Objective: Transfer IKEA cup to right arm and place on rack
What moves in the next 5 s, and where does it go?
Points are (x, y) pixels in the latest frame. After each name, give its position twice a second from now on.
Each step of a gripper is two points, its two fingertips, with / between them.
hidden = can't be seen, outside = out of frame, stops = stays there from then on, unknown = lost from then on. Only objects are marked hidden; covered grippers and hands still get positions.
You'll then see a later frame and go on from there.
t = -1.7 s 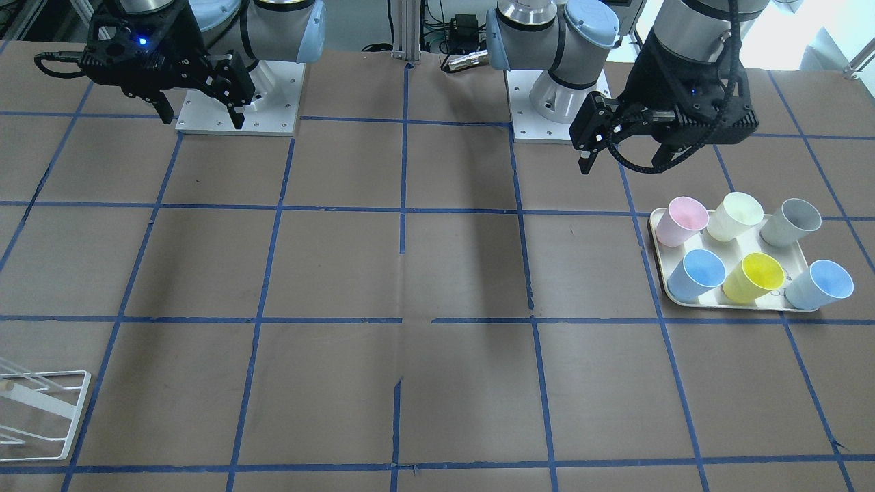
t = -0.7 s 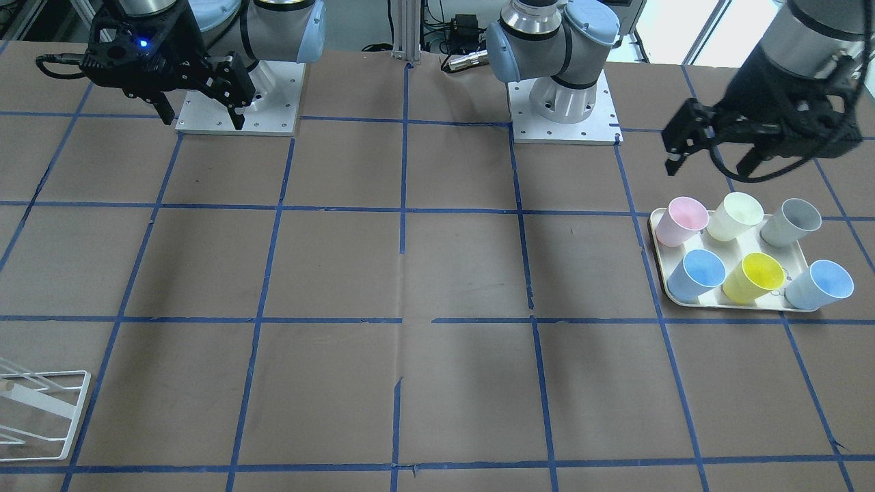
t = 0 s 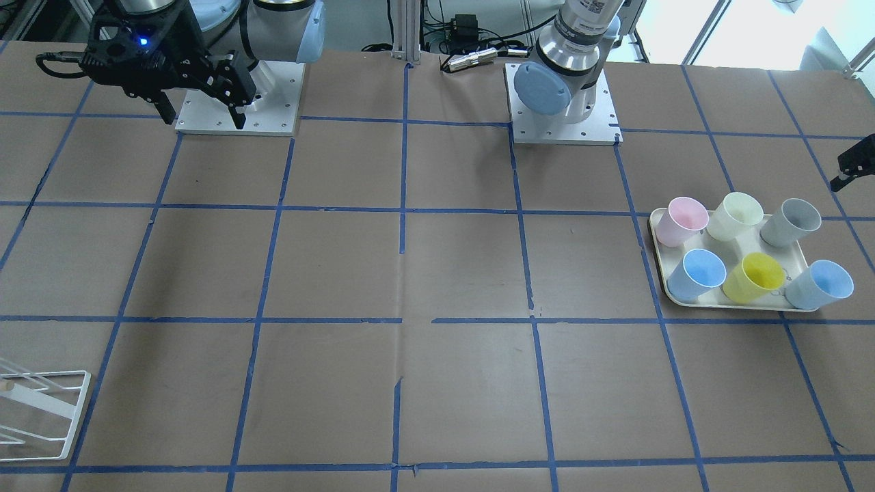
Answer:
grey plastic cup: (790, 221) (790, 221) (790, 221) (790, 221) (790, 221) (789, 218) (802, 211) (787, 193) (711, 156) (635, 120) (556, 103)
robot's left gripper: outside/(832, 188) (866, 208)/(822, 192) (843, 219)/(802, 203) (834, 224)/(796, 210) (825, 223)/(794, 212) (811, 221)/(806, 219) (815, 220)/(814, 219) (852, 202)/(851, 202) (825, 186)/(824, 185) (682, 150)/(681, 148) (560, 119)/(561, 117)
robot's right gripper: (241, 124)/(178, 119) (298, 112)/(242, 122) (345, 84)/(300, 113) (359, 59)/(324, 100) (372, 48)/(347, 93) (377, 43)/(365, 93) (374, 43)/(371, 97) (373, 45)/(373, 94) (359, 29)/(370, 86) (362, 31)/(372, 90) (362, 46)/(373, 102)

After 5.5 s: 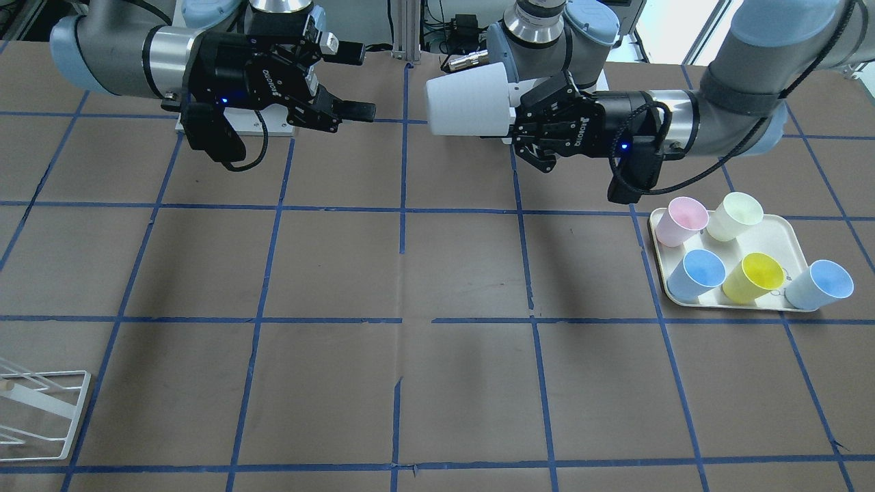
grey plastic cup: (469, 102) (453, 103) (437, 104) (436, 105) (437, 106) (437, 106) (437, 107) (403, 126) (364, 147) (326, 168) (239, 187)
robot's left gripper: (480, 126)/(480, 124) (454, 126)/(454, 124) (447, 126)/(447, 124) (446, 127)/(447, 125) (447, 128)/(447, 126) (447, 128)/(447, 126) (446, 129)/(447, 127) (450, 146)/(454, 109) (476, 151)/(484, 96) (504, 179)/(492, 141) (510, 230)/(468, 207)
robot's right gripper: (364, 58)/(374, 109) (378, 74)/(386, 119) (394, 81)/(400, 123) (408, 74)/(411, 116) (413, 76)/(416, 113) (416, 80)/(418, 112) (415, 83)/(417, 112) (413, 84)/(414, 113) (367, 110)/(371, 137) (297, 144)/(291, 167) (234, 160)/(207, 175)

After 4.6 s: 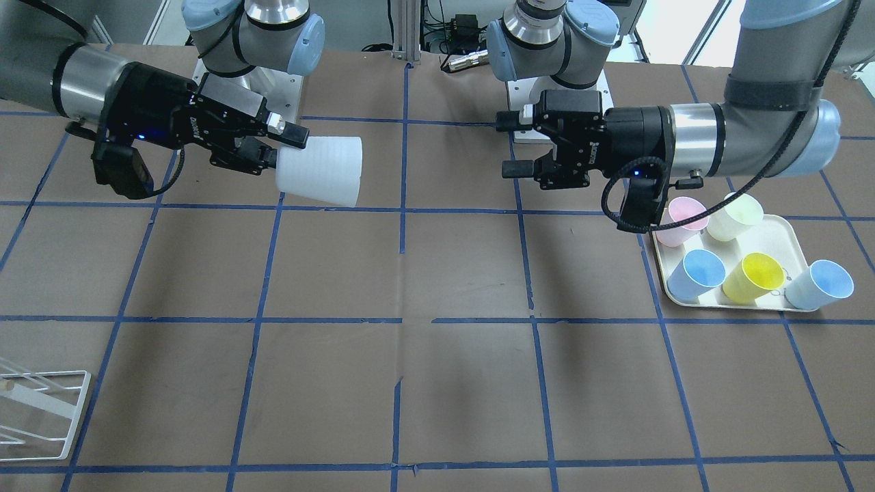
grey plastic cup: (320, 171) (224, 190) (130, 211) (62, 259) (16, 298) (6, 318) (2, 330) (6, 339) (11, 348) (18, 350) (20, 349)
robot's left gripper: (506, 189)/(489, 155) (519, 235)/(473, 212) (615, 226)/(549, 219) (620, 178)/(552, 180) (636, 172)/(569, 174) (646, 185)/(578, 185) (657, 186)/(589, 184) (653, 186)/(586, 183) stops
robot's right gripper: (289, 147)/(279, 169) (222, 163)/(192, 176) (144, 182)/(99, 192) (61, 225)/(9, 237) (21, 263)/outside (7, 280)/outside outside (4, 304)/outside (16, 315)/outside (25, 319)/outside (23, 312)/outside

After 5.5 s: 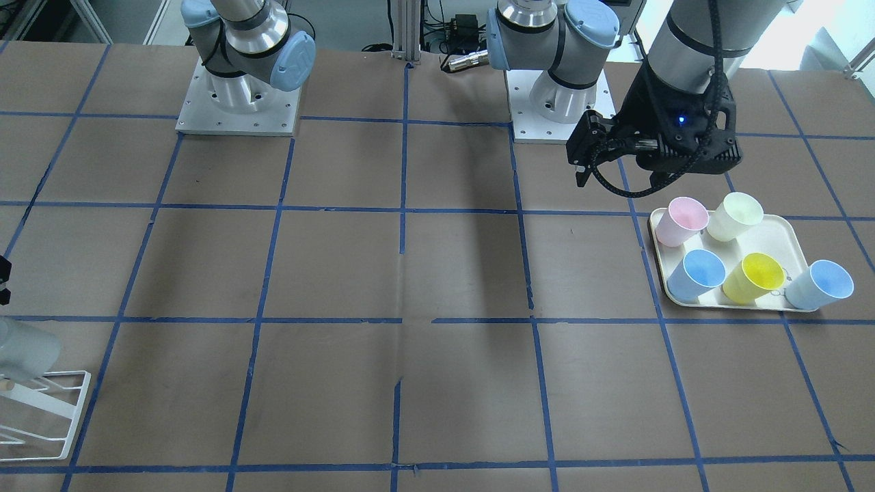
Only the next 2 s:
robot's right gripper: (10, 263)/outside (100, 180)/(31, 183) (208, 145)/(141, 145) (245, 125)/(180, 124) (245, 127)/(181, 126)

